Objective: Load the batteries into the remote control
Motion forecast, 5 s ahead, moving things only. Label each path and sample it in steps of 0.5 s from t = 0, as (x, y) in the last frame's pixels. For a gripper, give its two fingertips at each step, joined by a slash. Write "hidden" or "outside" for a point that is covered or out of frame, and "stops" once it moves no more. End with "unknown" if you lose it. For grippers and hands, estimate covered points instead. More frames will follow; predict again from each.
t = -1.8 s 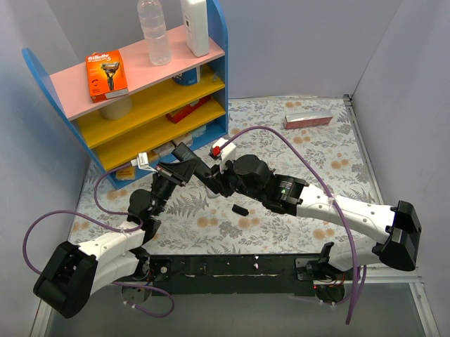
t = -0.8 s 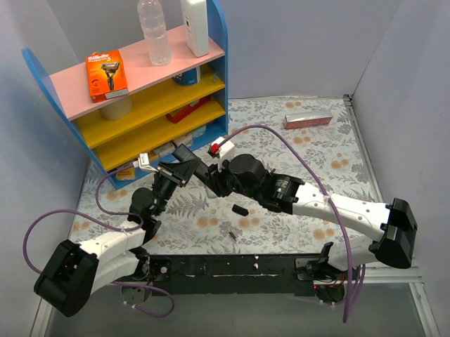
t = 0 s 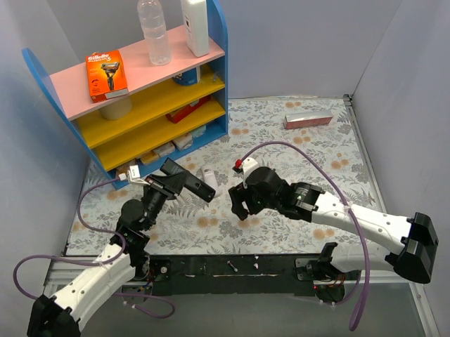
black remote control: (188, 180) (183, 185) (177, 189) (176, 190) (176, 190) (176, 190) (176, 189) (176, 188) (172, 186) (167, 185) (167, 187)
small black battery: (232, 266) hidden hidden hidden hidden hidden hidden hidden (220, 212) (215, 208) (211, 206)
robot's left gripper: (185, 171)/(187, 170) (174, 177)/(177, 177) (172, 181)/(174, 180) (174, 181)/(176, 180) (178, 186)/(180, 184) (171, 183)/(173, 182) (172, 180)/(175, 179) (173, 179)/(175, 178) (169, 177)/(172, 176) (163, 176)/(166, 174) (165, 179)/(168, 178)
robot's right gripper: (232, 210)/(248, 198) (232, 261)/(241, 252) (229, 272)/(233, 267) (234, 262)/(234, 262) (240, 230)/(240, 230) (234, 229)/(234, 228) (234, 228)/(234, 220) (234, 216)/(234, 208) (225, 200)/(235, 192) (219, 206)/(230, 207) (212, 201)/(219, 204)

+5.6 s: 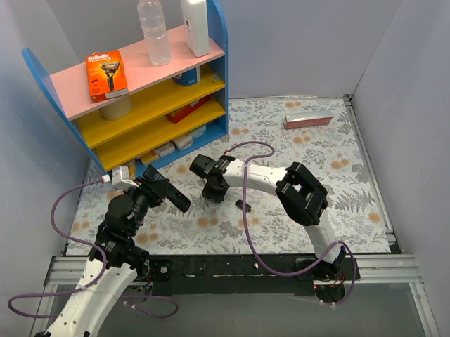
black remote control: (167, 189) (166, 189) (164, 189) (165, 190) (170, 192) (186, 196) (192, 193) stops
robot's left gripper: (164, 180)/(167, 178) (163, 180)/(166, 179) (162, 181)/(165, 179) (161, 181)/(164, 179) (167, 184)/(169, 182) (183, 188)/(185, 186) (189, 185)/(190, 183) (191, 184)/(192, 183) stops
robot's right gripper: (210, 197)/(216, 200) (210, 194)/(217, 197) (209, 195)/(216, 194) (210, 198)/(216, 195) (218, 198)/(218, 198) (225, 194)/(225, 194) (220, 199)/(220, 199) (216, 204)/(216, 204) (215, 206)/(215, 206) (214, 206)/(215, 205) (210, 205)/(213, 202)

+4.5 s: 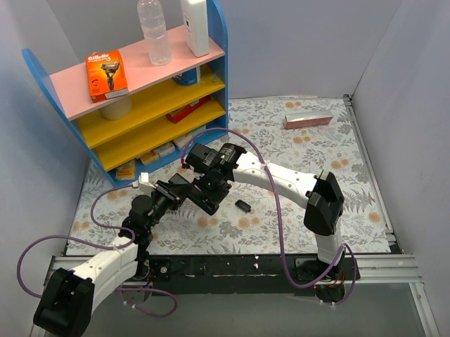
black remote control: (193, 194) (195, 194) (196, 196) (198, 195) (202, 191) stops
robot's left gripper: (192, 186)/(193, 184) (193, 187)/(194, 185) (193, 188)/(194, 186) (196, 186)/(197, 184) (202, 182)/(203, 180) (205, 182)/(206, 180) stops
robot's right gripper: (214, 206)/(215, 205) (209, 204)/(212, 202) (208, 204)/(214, 198) (228, 204)/(230, 199) (226, 205)/(225, 199) (224, 207)/(223, 202) (223, 207)/(222, 203) (222, 206)/(221, 203) (221, 206)/(220, 204) (219, 206)/(219, 206) (213, 203)/(212, 200)

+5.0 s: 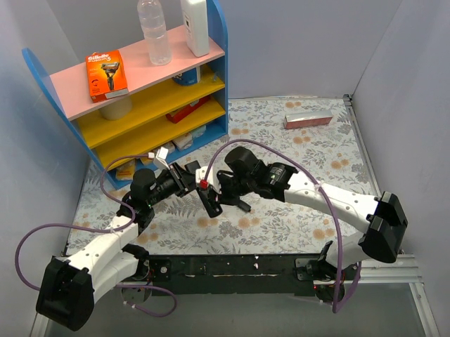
black remote control: (204, 189) (198, 188) (196, 193) (193, 195) (193, 195) (193, 194) (193, 194) (193, 194) (193, 194) (195, 194) (199, 185)
small black battery: (213, 204) (207, 203) (205, 208) (202, 211) (202, 210) (202, 210) (202, 210) (202, 209) (203, 209) (205, 209) (210, 199)
small black battery: hidden (271, 171) (271, 171) (271, 171) (271, 171) (271, 171) hidden hidden hidden (265, 171) (251, 171)
robot's left gripper: (206, 180)/(207, 179) (198, 179)/(201, 178) (197, 184)/(199, 183) (194, 186)/(197, 186) (194, 186)/(197, 186) (194, 186)/(197, 185) (194, 186)/(197, 185) (194, 185)/(197, 184) (194, 185)/(196, 184) (196, 186)/(198, 186) (200, 175)/(202, 175)
robot's right gripper: (213, 202)/(212, 199) (249, 160)/(258, 154) (270, 165)/(276, 156) (272, 169)/(274, 159) (271, 171)/(272, 162) (270, 171)/(272, 164) (269, 172)/(270, 167) (268, 172)/(269, 170) (262, 172)/(264, 168) (260, 169)/(260, 169) (243, 164)/(244, 163)

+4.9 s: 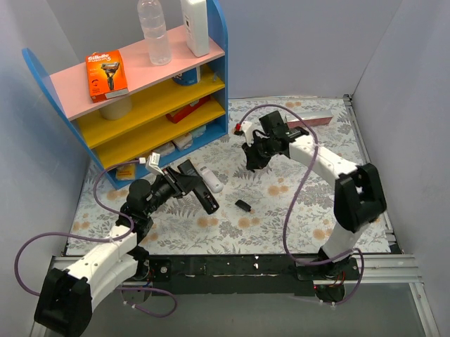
black remote control: (198, 187) (202, 175) (204, 165) (202, 163) (202, 162) (202, 164) (204, 171) (203, 172) (199, 170) stops
small black battery: (210, 201) (214, 190) (217, 180) (216, 178) hidden hidden hidden hidden hidden hidden hidden
small black battery: (253, 171) (235, 173) hidden hidden hidden hidden hidden hidden hidden hidden hidden
robot's left gripper: (199, 177)/(201, 177) (203, 166)/(205, 165) (205, 154)/(206, 154) (204, 153)/(205, 152) (203, 152)/(204, 151) (202, 153)/(203, 152) (204, 161)/(204, 160) (202, 162)/(203, 160) (200, 160)/(200, 158) stops
robot's right gripper: (247, 167)/(247, 167) (222, 164)/(223, 163) (218, 168)/(219, 168) (212, 172)/(213, 171) (211, 173)/(212, 171) (210, 178)/(213, 174) (211, 173)/(211, 173) (209, 176)/(209, 176) (210, 178)/(210, 178) (210, 169)/(210, 169) (210, 173)/(210, 173)

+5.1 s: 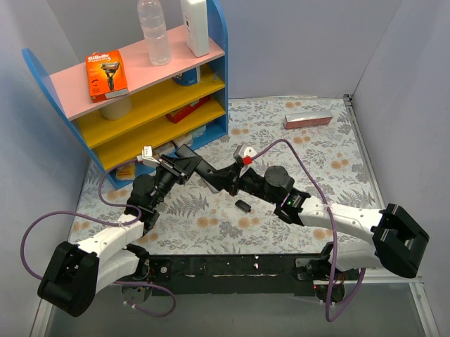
black remote control: (200, 168) (200, 168) (200, 168) (200, 168) (202, 169) (208, 175) (215, 173) stops
robot's left gripper: (200, 158)/(201, 156) (201, 158)/(201, 156) (201, 158)/(201, 156) (201, 158)/(201, 156) (202, 158)/(202, 156) (208, 165)/(209, 164) (216, 163)/(217, 161) stops
robot's right gripper: (210, 173)/(210, 173) (208, 172)/(209, 172) (207, 174)/(210, 170) (207, 175)/(211, 170) (207, 177)/(214, 164) (218, 169)/(222, 153) (222, 181)/(222, 174) (220, 181)/(219, 174) (218, 182)/(218, 178) (219, 185)/(219, 183) (220, 186)/(219, 184)

